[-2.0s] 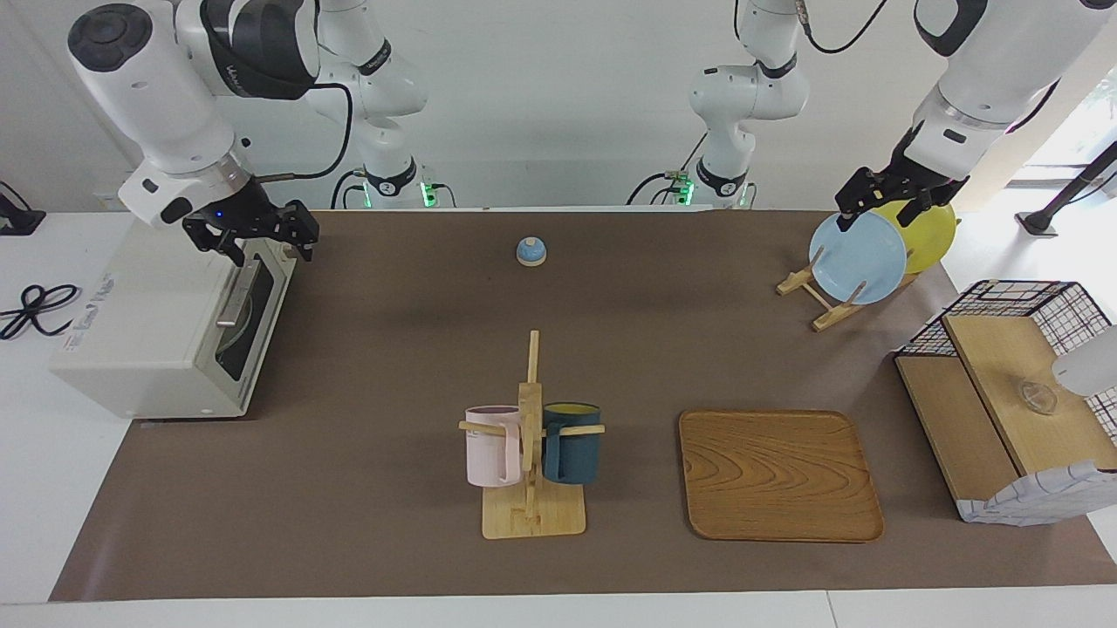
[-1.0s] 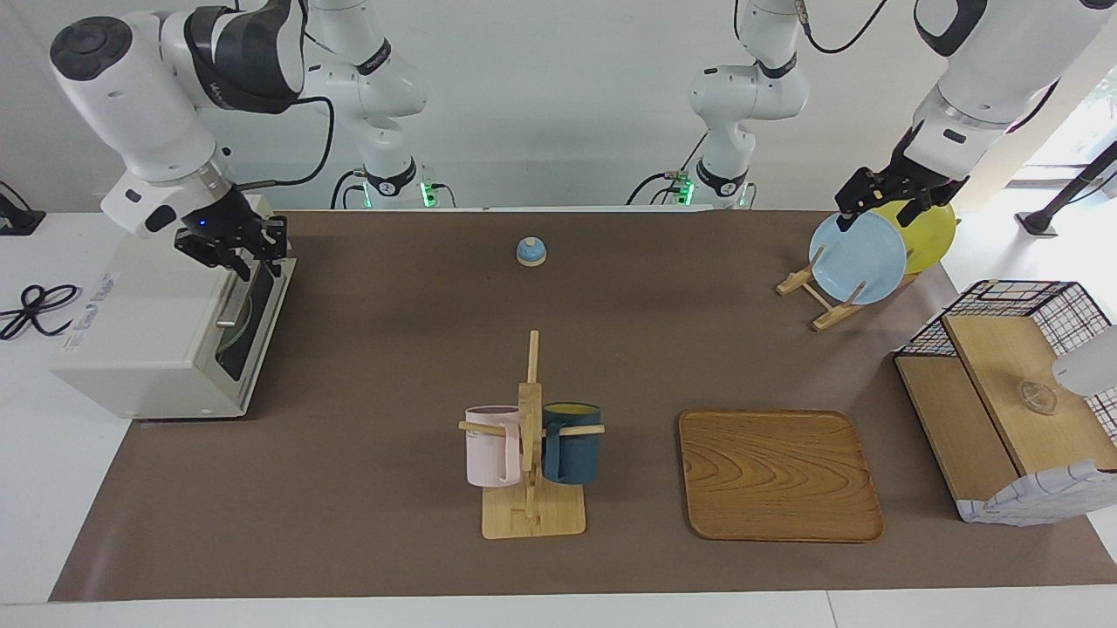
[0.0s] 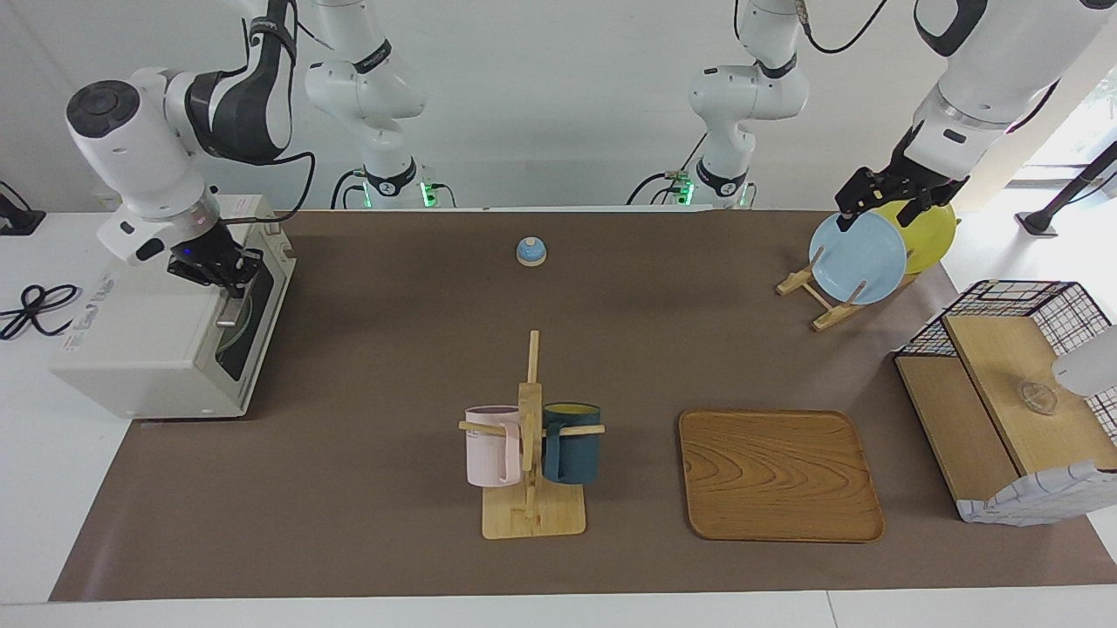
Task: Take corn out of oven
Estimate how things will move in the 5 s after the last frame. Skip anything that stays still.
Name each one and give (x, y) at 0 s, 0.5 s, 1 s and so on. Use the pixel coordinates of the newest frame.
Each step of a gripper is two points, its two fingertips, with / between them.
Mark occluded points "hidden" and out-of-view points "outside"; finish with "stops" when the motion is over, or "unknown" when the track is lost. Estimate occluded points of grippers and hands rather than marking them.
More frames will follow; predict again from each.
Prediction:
oven door with glass window: (251, 323) (251, 323) (255, 323) (269, 323) (285, 327) (300, 336) (305, 344) stops
yellow corn cob: hidden hidden hidden (223, 319) (229, 319) (239, 316) (250, 318) stops
robot's right gripper: (238, 294)/(238, 294) (243, 296)/(243, 296) (256, 300)/(256, 300) (291, 310)/(292, 310) (318, 324)/(319, 324) (344, 351)/(345, 350) (353, 367)/(354, 367) (379, 365)/(379, 365) (365, 327)/(369, 327) (288, 298)/(328, 299) (289, 309)/(323, 308)

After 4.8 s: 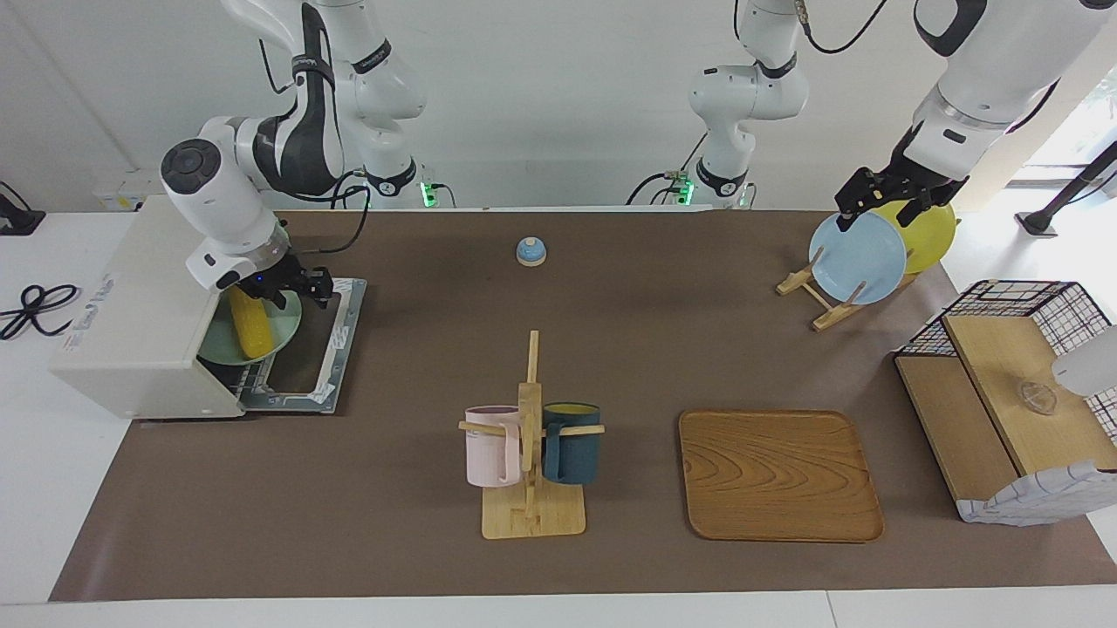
light green plate: (250, 321) (250, 321) (250, 321) (268, 322) (307, 318) (391, 303) (471, 304) (517, 312) (528, 318) stops
yellow corn cob: (250, 318) (250, 318) (250, 318) (256, 321) (286, 319) (373, 306) (455, 308) (502, 314) (521, 319) stops
robot's left gripper: (846, 227)/(902, 222) (846, 227)/(902, 222) (846, 227)/(902, 222) (846, 227)/(902, 222) (846, 227)/(902, 222) (846, 227)/(902, 222) (846, 227)/(902, 222) (846, 227)/(902, 222) (847, 227)/(902, 222) (842, 227)/(898, 222) (760, 254)/(810, 243)
robot's right gripper: (284, 306)/(322, 306) (291, 314)/(323, 312) (295, 315)/(314, 314) (299, 308)/(301, 308) (350, 299)/(352, 299) (440, 288)/(442, 287) (516, 290)/(517, 290) (566, 302)/(567, 302) (572, 310)/(590, 309) (520, 307)/(521, 307) (407, 339)/(408, 339)

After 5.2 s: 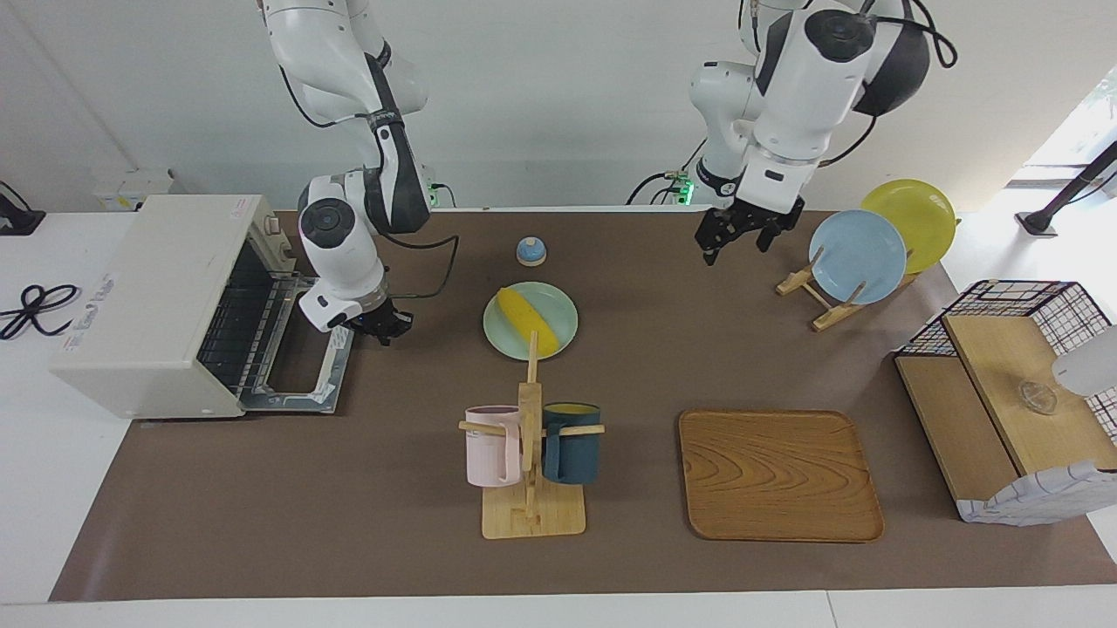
oven door with glass window: (305, 344) (305, 344) (299, 337) (269, 323) (254, 323) stops
yellow corn cob: (529, 321) (529, 321) (529, 321) (528, 321) (528, 321) (571, 332) (714, 370) (783, 429) (772, 449) (763, 461) (763, 461)
robot's left gripper: (715, 262)/(764, 249) (594, 317)/(633, 299) (534, 342)/(571, 324) (522, 351)/(557, 332) (522, 345)/(542, 333) (563, 353)/(584, 340) (731, 397)/(757, 389) (783, 456)/(812, 453) (759, 479)/(788, 479) (755, 486)/(792, 486) (823, 387)/(878, 384)
robot's right gripper: (386, 343)/(387, 343) (360, 343)/(360, 344) (347, 332)/(347, 332) (291, 298)/(292, 298) (247, 283)/(248, 283) (260, 270)/(279, 269) (307, 272)/(366, 266) (296, 260)/(356, 255) (290, 251)/(350, 247) (288, 259)/(347, 255) (281, 255)/(341, 252)

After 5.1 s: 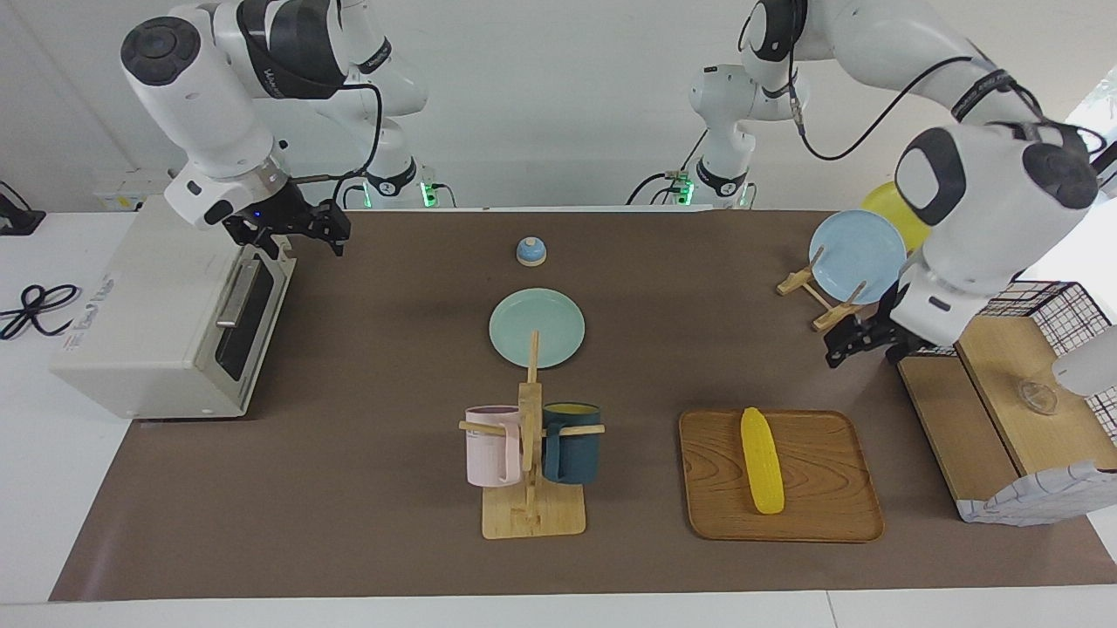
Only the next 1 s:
robot's left gripper: (838, 357)/(893, 353) (853, 225)/(906, 223) (844, 229)/(897, 228)
robot's right gripper: (276, 254)/(336, 252) (265, 252)/(325, 250) (239, 242)/(301, 242)

